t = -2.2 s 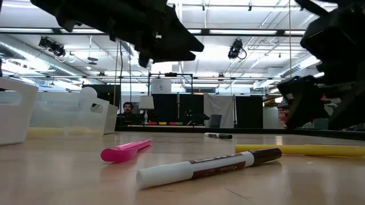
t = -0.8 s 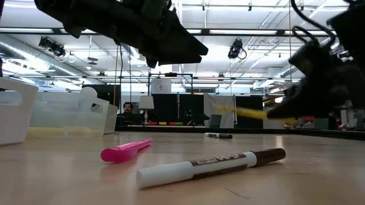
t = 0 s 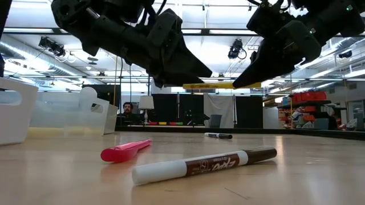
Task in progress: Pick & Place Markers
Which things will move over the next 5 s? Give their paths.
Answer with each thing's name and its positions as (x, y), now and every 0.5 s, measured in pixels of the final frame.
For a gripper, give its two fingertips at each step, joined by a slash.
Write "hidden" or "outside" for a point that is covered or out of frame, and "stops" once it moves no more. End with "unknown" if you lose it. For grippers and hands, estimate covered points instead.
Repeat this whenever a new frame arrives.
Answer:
yellow highlighter: (222, 85) (221, 84) (209, 76) (110, 51) (58, 80) (57, 123) (60, 130) stops
robot's left gripper: (204, 85)/(210, 75) (203, 88)/(206, 84) (192, 82)/(192, 82) (64, 30)/(63, 29) (30, 67)/(29, 67) (43, 104)/(42, 104) (53, 109)/(50, 111) (83, 72)/(83, 70) (159, 45)/(156, 36) (154, 112)/(139, 113) (165, 110)/(142, 110)
robot's right gripper: (234, 87)/(234, 87) (233, 84)/(232, 85) (234, 73)/(231, 75) (234, 50)/(232, 54) (235, 51)/(232, 54) (234, 50)/(232, 54) (234, 50)/(232, 54) (234, 50)/(232, 54) (241, 63)/(239, 67) (246, 64)/(243, 69) (244, 59)/(241, 65)

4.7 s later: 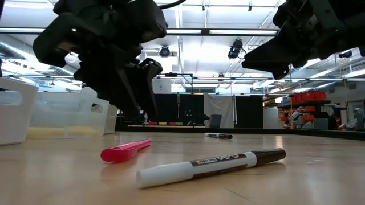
black-capped white marker: (218, 136) (218, 136) (218, 136) (218, 136) (217, 136) (201, 133) (212, 133) (219, 132) stops
robot's left gripper: (153, 117)/(134, 118) (184, 96)/(165, 95) (243, 110)/(227, 109) (249, 112)/(236, 111) (234, 112)/(225, 106) (195, 94)/(195, 92) (194, 87)/(196, 85) stops
robot's right gripper: (245, 59)/(242, 65) (244, 59)/(241, 65) (244, 62)/(242, 68) (233, 109)/(237, 112) (218, 142)/(224, 141) (228, 144)/(229, 144) (222, 120)/(225, 119) (218, 124)/(226, 123) (224, 130)/(227, 129) (230, 130)/(230, 130) (230, 134)/(230, 134)

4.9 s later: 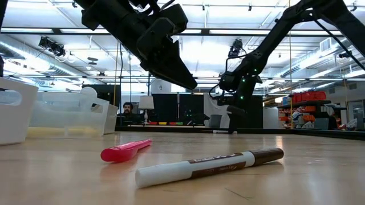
black-capped white marker: (220, 132) (220, 132) (220, 132) (220, 132) (222, 126) (227, 115) (227, 104) (223, 93) (219, 93) (185, 83) (96, 46)
robot's left gripper: (193, 88)/(195, 86) (194, 88)/(195, 86) (194, 87)/(196, 86) (194, 87)/(196, 86) (186, 72)/(188, 72) (180, 61)/(184, 62) (202, 67)/(205, 62) (208, 83)/(213, 79) (209, 83)/(210, 82) (181, 76)/(182, 76) (85, 35)/(84, 34)
robot's right gripper: (230, 134)/(231, 134) (234, 136)/(234, 136) (231, 127)/(232, 126) (234, 134)/(234, 133) (242, 131)/(242, 131) (244, 117)/(244, 117) (251, 115)/(250, 115) (243, 106)/(243, 106) (243, 106)/(243, 106) (242, 95)/(240, 97) (242, 90)/(239, 92)

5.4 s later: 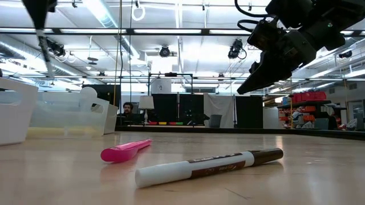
black-capped white marker: (43, 48) (2, 31) hidden hidden hidden hidden hidden hidden hidden hidden hidden
pink highlighter: (127, 150) (127, 150) (127, 150) (127, 150) (127, 150) (127, 150) (127, 150) (127, 150) (127, 150) (131, 150) (154, 149)
robot's left gripper: (40, 30)/(40, 28) outside outside outside outside outside outside (95, 33)/(91, 15) (157, 113)/(143, 107) (149, 146)/(111, 153) (152, 157)/(134, 160)
robot's right gripper: (241, 90)/(239, 92) (237, 84)/(234, 86) (237, 84)/(234, 86) (237, 84)/(234, 86) (236, 84)/(234, 86) (237, 84)/(234, 86) (237, 83)/(234, 85) (232, 77)/(230, 79) (239, 80)/(236, 83) stops

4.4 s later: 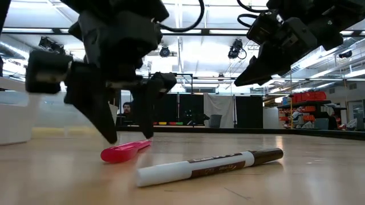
pink highlighter: (127, 150) (149, 149) (172, 147) (149, 94) (114, 54) (43, 74) (43, 110) (45, 124) stops
brown-capped white marker: (209, 167) (209, 167) (209, 167) (209, 167) (209, 167) (209, 167) (209, 167) (209, 167) (208, 166) (204, 163) (199, 159)
robot's left gripper: (148, 138)/(114, 142) (150, 157)/(126, 161) (156, 166)/(153, 167) (173, 98)/(172, 98) (104, 53)/(103, 53) (35, 73)/(34, 73) (39, 108)/(38, 108) (42, 111)/(39, 111) (87, 73)/(88, 70) (162, 19)/(164, 13) (166, 44)/(169, 38)
robot's right gripper: (238, 81)/(236, 84) (238, 81)/(236, 84) (238, 81)/(236, 84) (239, 81)/(236, 84) (238, 80)/(235, 83) (235, 76)/(233, 79) (235, 76)/(233, 79) (235, 75)/(232, 78) (251, 84)/(242, 88) (293, 127)/(251, 127) (280, 174)/(246, 165)

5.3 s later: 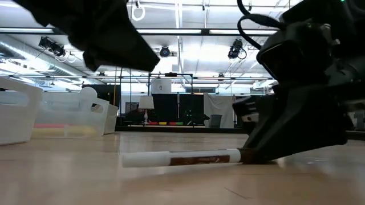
robot's left gripper: (154, 68)/(158, 61) (158, 93)/(164, 87) outside outside outside outside outside outside outside outside (2, 55)/outside
robot's right gripper: (260, 185)/(256, 184) (325, 82)/(321, 83) outside outside outside outside outside outside outside outside outside

